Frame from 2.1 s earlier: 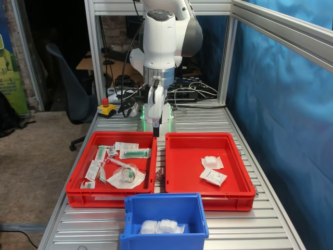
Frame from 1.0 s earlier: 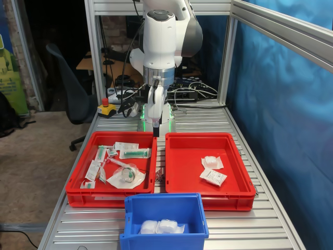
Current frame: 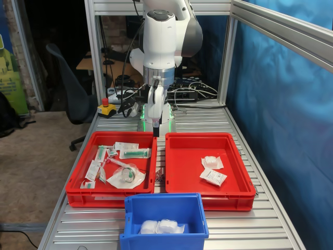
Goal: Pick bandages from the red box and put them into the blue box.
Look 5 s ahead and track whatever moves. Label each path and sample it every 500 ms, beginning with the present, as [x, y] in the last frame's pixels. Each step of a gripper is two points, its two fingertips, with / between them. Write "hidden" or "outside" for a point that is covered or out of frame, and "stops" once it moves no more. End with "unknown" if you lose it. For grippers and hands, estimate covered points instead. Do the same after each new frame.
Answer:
gripper: [158, 120]/[155, 132] [158, 120]/[155, 132] [158, 120]/[155, 132] [158, 120]/[155, 132] [158, 120]/[155, 132] [158, 120]/[155, 132] [166, 124]/[165, 137] [178, 136]/[181, 149] [184, 141]/[188, 153] [190, 146]/[196, 159] [194, 148]/[202, 160]

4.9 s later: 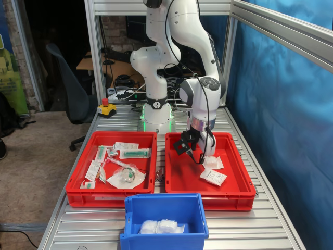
white bandage roll in clear wrapper: [212, 162] [212, 162] [212, 163] [212, 163] [212, 163] [212, 163] [213, 164] [214, 164] [215, 163] [218, 160] [223, 159]
gripper: [194, 148]/[201, 160] [199, 148]/[205, 161] [202, 153]/[207, 166] [205, 155]/[211, 168] [208, 155]/[215, 167] [208, 155]/[215, 167] [210, 157]/[214, 165] [211, 159]/[213, 162] [212, 160]/[213, 161] [215, 156]/[216, 157] [219, 155]/[220, 156]

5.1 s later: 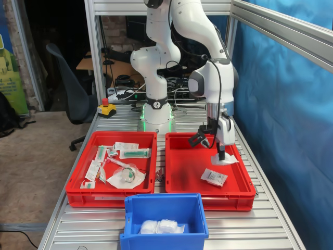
white bandage roll in clear wrapper: [224, 159] [220, 155] [206, 150] [185, 163] [163, 183] [156, 186] [155, 186] [155, 186] [137, 219] [138, 220] [139, 222]
gripper: [220, 154]/[221, 155] [216, 151]/[217, 151] [202, 145]/[202, 145] [183, 156]/[183, 156] [161, 175]/[160, 176] [152, 180]/[151, 180] [152, 179]/[151, 180] [151, 179]/[150, 180] [152, 179]/[149, 181] [153, 177]/[147, 183] [159, 176]/[150, 184]

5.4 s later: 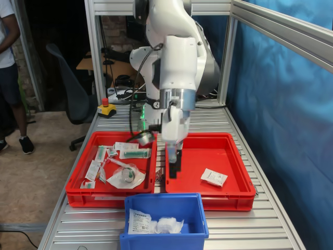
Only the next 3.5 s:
gripper: [176, 166]/[171, 173] [194, 143]/[194, 147] [175, 141]/[178, 147] [147, 134]/[146, 145] [146, 125]/[143, 136] [153, 124]/[150, 135] stops

